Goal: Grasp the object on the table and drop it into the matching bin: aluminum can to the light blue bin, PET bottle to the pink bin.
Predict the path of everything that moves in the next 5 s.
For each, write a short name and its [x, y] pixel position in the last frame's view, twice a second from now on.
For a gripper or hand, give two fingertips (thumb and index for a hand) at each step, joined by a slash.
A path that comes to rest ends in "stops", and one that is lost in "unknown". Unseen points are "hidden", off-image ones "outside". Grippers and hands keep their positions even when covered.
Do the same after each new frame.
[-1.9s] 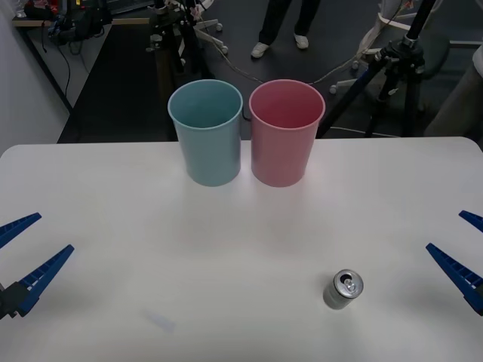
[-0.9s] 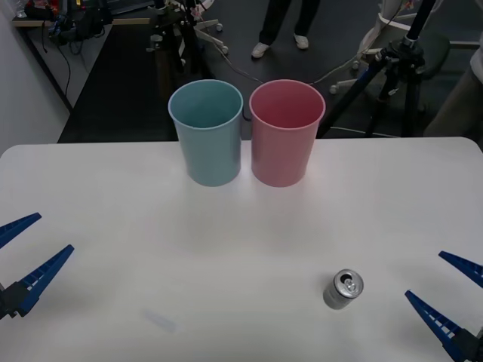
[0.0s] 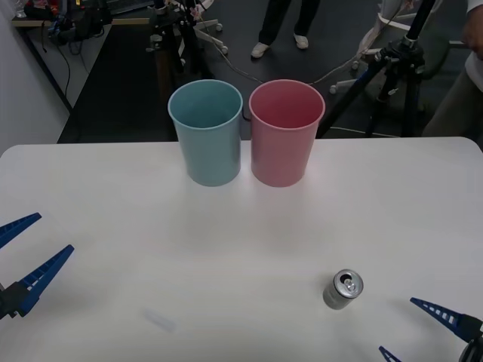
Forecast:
aluminum can: [343, 290] [343, 290] [343, 290] [343, 290] [343, 290] [343, 290] [342, 291] [338, 288] [341, 281] [344, 251] [340, 204]
human hand: [481, 40]/[476, 53] [481, 40]/[474, 55] [478, 35]/[468, 52] [476, 32]/[464, 50] [474, 30]/[459, 47] [472, 28]/[456, 45] [470, 26]/[454, 43] [471, 26]/[455, 43] [474, 18]/[460, 31] [478, 5]/[468, 14] outside
robot's right gripper: [385, 348]/[414, 304] [368, 340]/[396, 298] [351, 326]/[379, 287] [338, 318]/[367, 280] [323, 306]/[351, 269] [312, 296]/[340, 261] [317, 287]/[332, 268] [323, 280]/[325, 277] [326, 273]/[328, 271] [329, 240]/[332, 237] [325, 190]/[328, 188]

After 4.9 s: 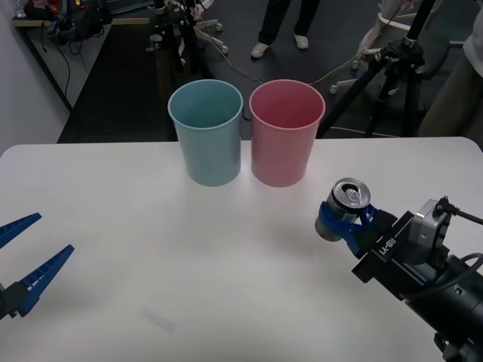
aluminum can: [342, 210] [328, 159] [303, 117] [270, 85] [242, 57] [218, 53] [211, 54] [210, 62] [207, 113] [209, 138] [214, 141]
robot's right gripper: [326, 197]/[329, 195] [314, 146]/[317, 144] [287, 104]/[291, 102] [258, 72]/[261, 71] [231, 47]/[235, 46] [207, 42]/[210, 42] [202, 44]/[205, 43] [191, 42]/[216, 36] [178, 43]/[225, 32] [183, 46]/[230, 34] [211, 79]/[257, 62]

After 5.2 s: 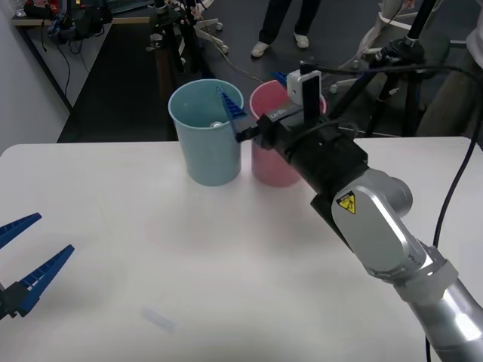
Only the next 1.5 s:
robot's right gripper: [228, 97]/[274, 78] [281, 133]/[325, 111] [339, 164]/[381, 140] [395, 220]/[431, 190]

